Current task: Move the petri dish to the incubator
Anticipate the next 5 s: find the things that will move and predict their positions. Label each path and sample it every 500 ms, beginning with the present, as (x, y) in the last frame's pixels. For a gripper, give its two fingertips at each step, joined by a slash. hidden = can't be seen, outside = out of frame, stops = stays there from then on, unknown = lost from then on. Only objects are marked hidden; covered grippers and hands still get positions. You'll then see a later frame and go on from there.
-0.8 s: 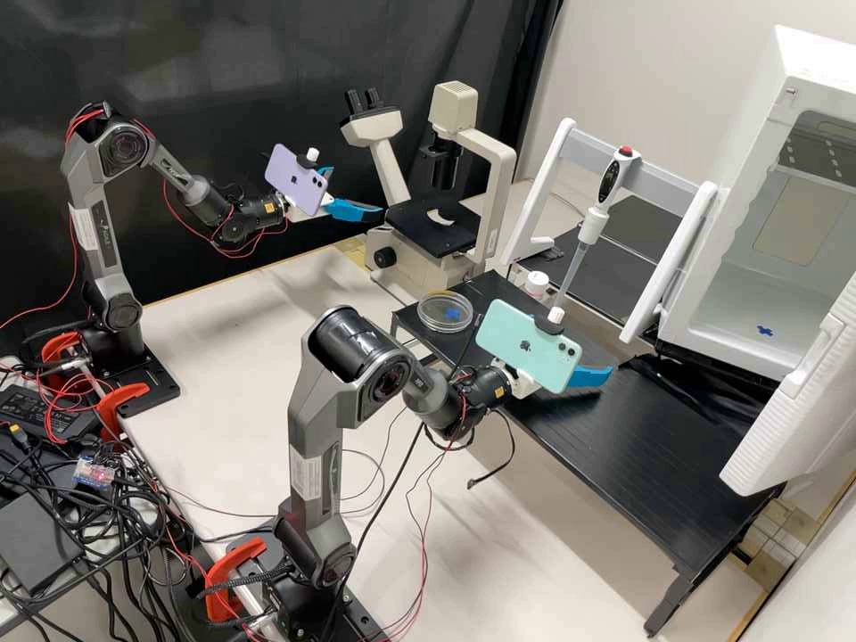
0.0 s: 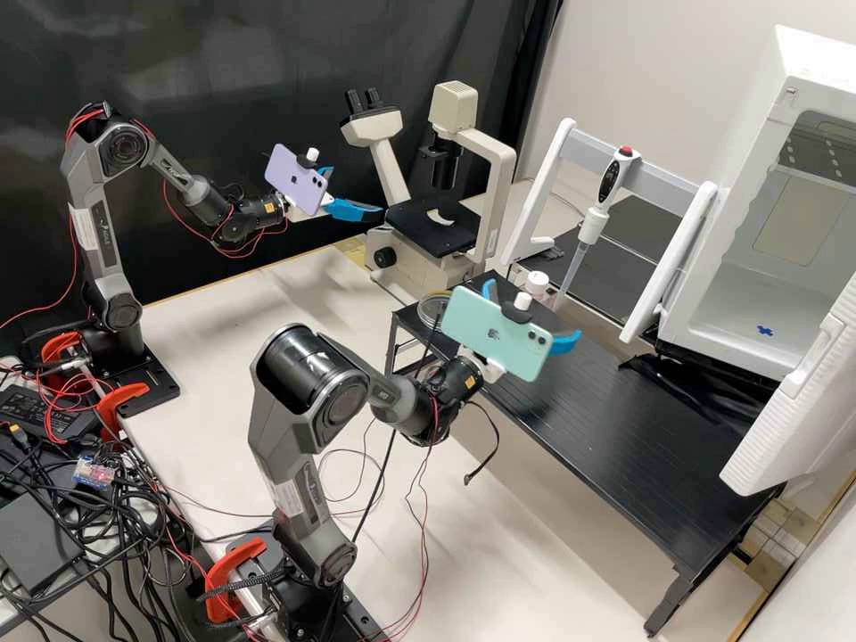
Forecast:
clear petri dish: (445, 312) hidden hidden hidden hidden hidden hidden (641, 330) hidden hidden (773, 336)
robot's right gripper: (577, 344)/(504, 296) (497, 307)/(418, 280) (485, 323)/(408, 300) (472, 318)/(422, 305) (473, 316)/(423, 303) (474, 319)/(425, 304) (511, 331)/(463, 310) (652, 352)/(602, 317) (770, 382)/(718, 338) (792, 355)/(742, 315) (796, 352)/(749, 315)

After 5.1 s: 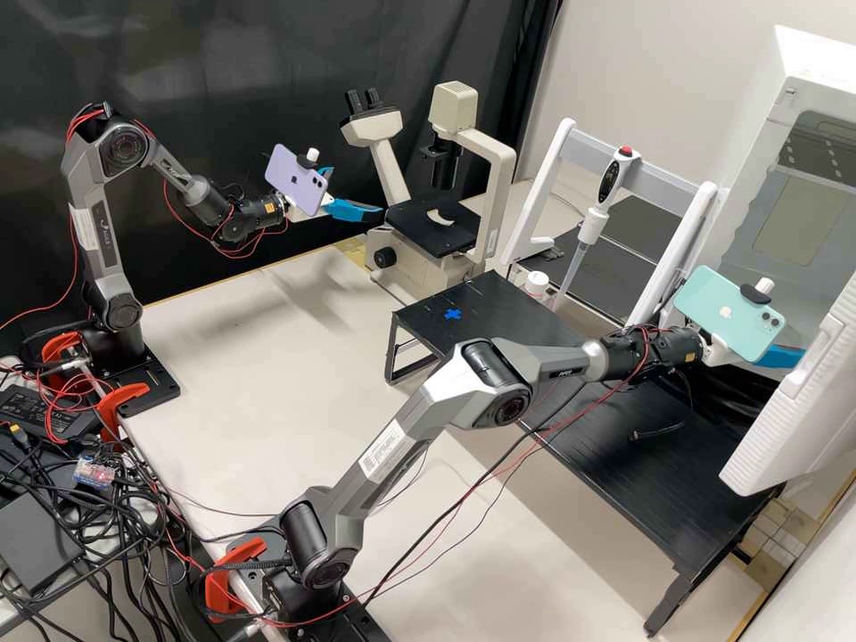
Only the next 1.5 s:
robot's right gripper: (800, 352)/(752, 315) (809, 364)/(735, 309) (788, 373)/(715, 315) (766, 403)/(694, 335)

